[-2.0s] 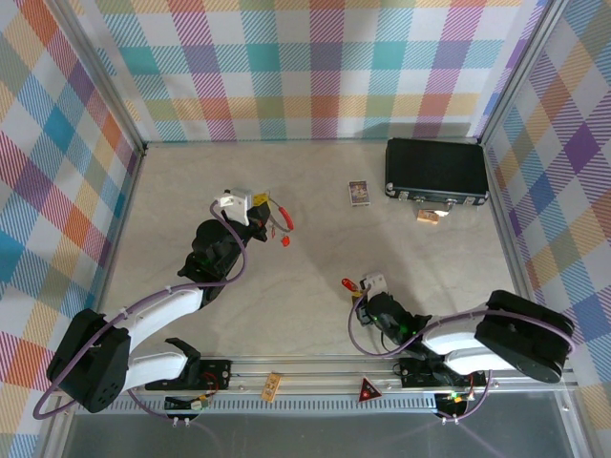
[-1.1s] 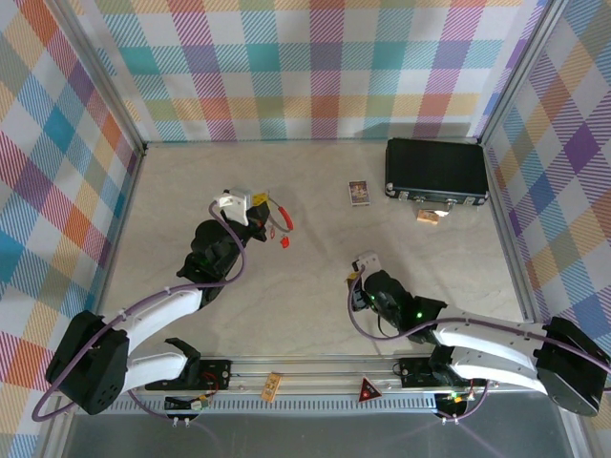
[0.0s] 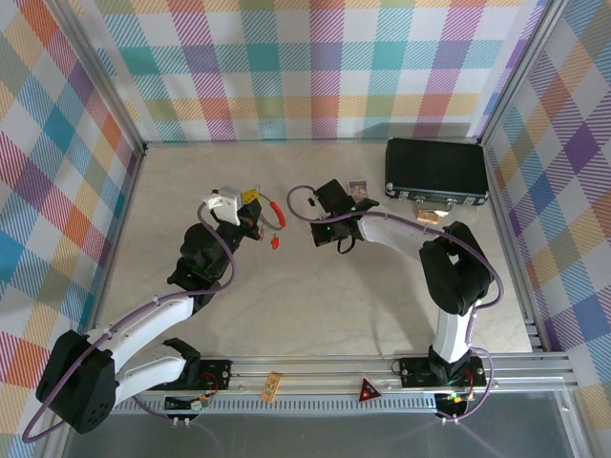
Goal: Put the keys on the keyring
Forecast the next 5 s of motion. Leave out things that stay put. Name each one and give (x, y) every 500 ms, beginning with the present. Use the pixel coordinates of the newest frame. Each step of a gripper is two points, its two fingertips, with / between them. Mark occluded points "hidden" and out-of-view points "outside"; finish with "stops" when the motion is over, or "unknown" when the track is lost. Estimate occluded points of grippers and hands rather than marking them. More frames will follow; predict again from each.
large metal keyring with red grip: (271, 211) (270, 216) (270, 218) (270, 219) (270, 219) (271, 220) (277, 225) (277, 225) (280, 225) stops
robot's left gripper: (255, 191)/(255, 191) (256, 197)/(256, 197) (254, 197)/(255, 197) (254, 198)/(254, 198) (254, 199)/(254, 199) (254, 200)/(254, 200) (263, 204)/(263, 205) stops
robot's right gripper: (318, 233)/(319, 233) (331, 259)/(331, 258) (342, 275)/(342, 275) (351, 288)/(351, 288) (359, 292)/(359, 292) (349, 286)/(356, 282) (353, 293)/(365, 288) (345, 292)/(355, 286) (349, 294)/(358, 290) (349, 294)/(354, 292) (351, 291)/(351, 291)

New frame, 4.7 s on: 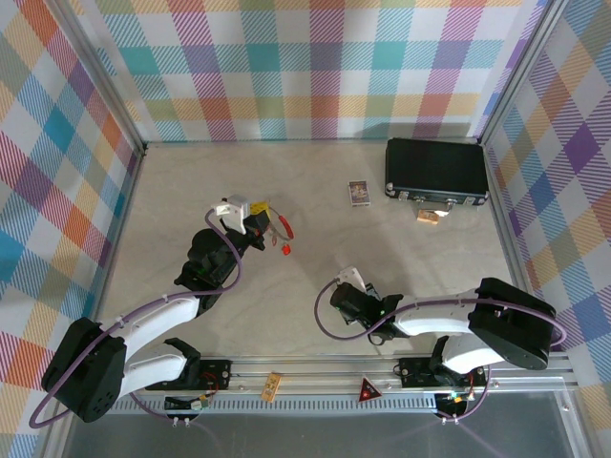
large metal keyring with red grip: (280, 224) (284, 227) (292, 231) (305, 237) (307, 238) (315, 250) (320, 254) (326, 252) (327, 255) (329, 258) (331, 261)
key with red tag: hidden hidden (343, 270) (327, 259) (328, 253) (335, 245) (334, 242) (335, 240) (339, 244) stops
robot's left gripper: (265, 204)/(265, 204) (265, 204)/(266, 204) (282, 208)/(282, 208) (299, 214)/(300, 215) (300, 214)/(300, 215) (311, 228)/(311, 229) (316, 232)/(316, 233) (321, 228)/(321, 229) (325, 236)/(325, 237) stops
robot's right gripper: (351, 294)/(351, 294) (349, 283)/(349, 283) (346, 262)/(347, 262) (328, 255)/(328, 255) (329, 247)/(329, 247) (338, 239)/(338, 239) (339, 235)/(339, 235) (339, 232)/(339, 231) (346, 240)/(346, 240) (343, 240)/(343, 240) (339, 240)/(339, 239)

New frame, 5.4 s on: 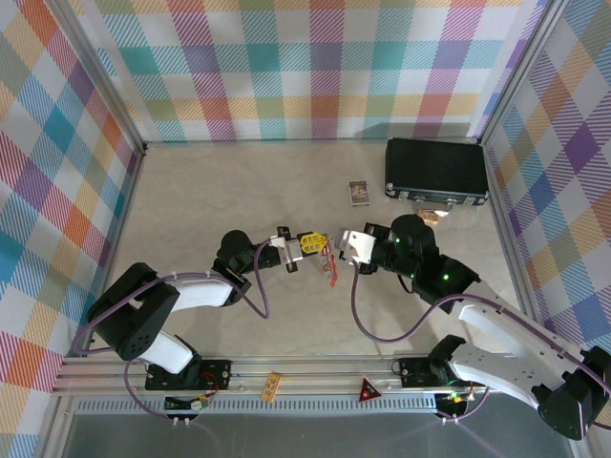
robot's left gripper: (327, 240)/(327, 240) (327, 240)/(327, 240) (327, 239)/(327, 240) (326, 239)/(327, 240) (326, 239)/(327, 240) (326, 238)/(326, 238) (326, 237)/(326, 238) (327, 228)/(327, 229) stops
robot's right gripper: (339, 238)/(339, 238) (337, 241)/(337, 241) (338, 241)/(338, 241) (338, 240)/(338, 240) (336, 240)/(336, 240) (335, 244)/(335, 244) (334, 254)/(338, 244) (341, 245)/(348, 236) (335, 233)/(340, 225) (335, 229)/(338, 225) (333, 226)/(335, 224)

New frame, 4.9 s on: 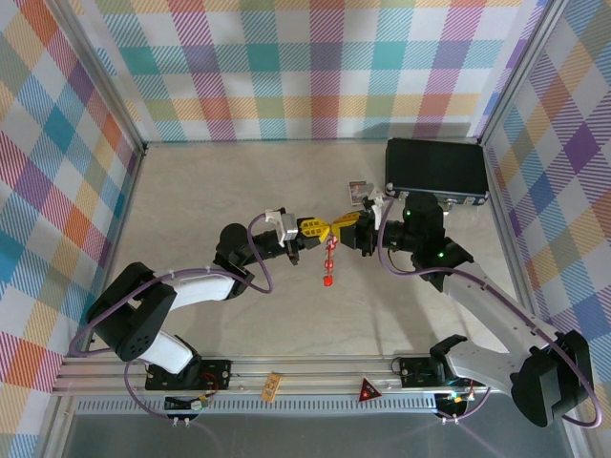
key with red tag: (333, 239) (334, 239) (334, 239) (334, 242) (334, 243) (324, 240) (338, 248) (329, 252) (321, 255) (324, 252) (331, 246)
robot's left gripper: (329, 227)/(329, 227) (330, 228)/(330, 228) (330, 227)/(330, 227) (326, 215)/(329, 223) (312, 206)/(317, 213) (309, 217)/(314, 224) (318, 226)/(321, 234) (325, 232)/(328, 240) (329, 232)/(330, 238) (330, 239)/(330, 239) (330, 233)/(330, 234)
robot's right gripper: (333, 227)/(335, 224) (333, 227)/(336, 224) (335, 226)/(335, 226) (341, 226)/(341, 226) (343, 228)/(343, 228) (336, 227)/(336, 227) (338, 233)/(338, 233) (335, 237)/(335, 237) (333, 238)/(333, 238) (334, 238)/(334, 238) (343, 238)/(348, 229)

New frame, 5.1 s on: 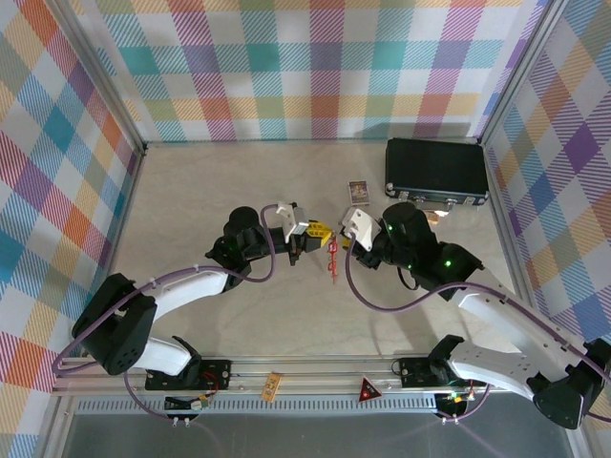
key with red tag: (332, 245) (334, 241) (336, 236) (337, 234) (336, 239) (337, 237) (335, 239) (331, 239) (335, 241) (334, 247) (331, 251)
robot's left gripper: (331, 232)/(331, 232) (331, 228)/(331, 229) (330, 223)/(330, 223) (331, 221)/(331, 221) (331, 219)/(331, 220) (331, 218)/(331, 219) (332, 220)/(332, 220) (331, 217)/(333, 223) (324, 211)/(327, 220) (323, 226)/(325, 234) (323, 232)/(324, 239)
robot's right gripper: (345, 239)/(350, 230) (340, 237)/(346, 229) (342, 228)/(347, 222) (340, 225)/(344, 219) (336, 222)/(339, 217) (337, 221)/(339, 218) (335, 224)/(336, 221) (337, 225)/(337, 225) (345, 222)/(345, 222) (339, 236)/(339, 236) (331, 239)/(331, 238)

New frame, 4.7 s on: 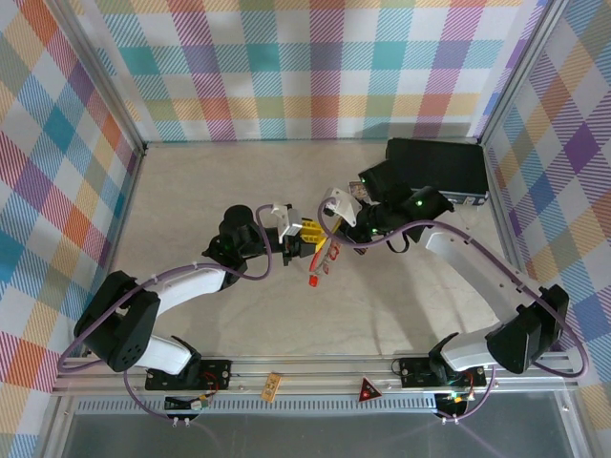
large metal keyring with red grip: (321, 256) (328, 263) (322, 260) (326, 258) (328, 255) (327, 250) (328, 246) (328, 245) (328, 245) (330, 248) (334, 251)
key with red tag: (333, 250) (329, 252) (328, 251) (325, 249) (325, 246) (327, 239) (325, 236) (324, 236) (325, 236) (326, 238) (332, 239)
robot's left gripper: (323, 230)/(325, 237) (323, 233)/(324, 239) (325, 235)/(326, 240) (326, 239)/(326, 239) (326, 228)/(327, 228) (327, 221)/(327, 222) (327, 221)/(327, 221) (327, 221)/(327, 221) (327, 221)/(327, 221) (329, 222)/(329, 223) (332, 224)/(332, 225)
robot's right gripper: (334, 234)/(334, 234) (331, 240)/(331, 240) (329, 241)/(329, 241) (329, 241)/(330, 241) (341, 239)/(345, 231) (339, 222)/(343, 217) (334, 222)/(336, 218) (335, 222)/(335, 221) (336, 224)/(336, 223) (333, 228)/(333, 225) (341, 226)/(343, 220)

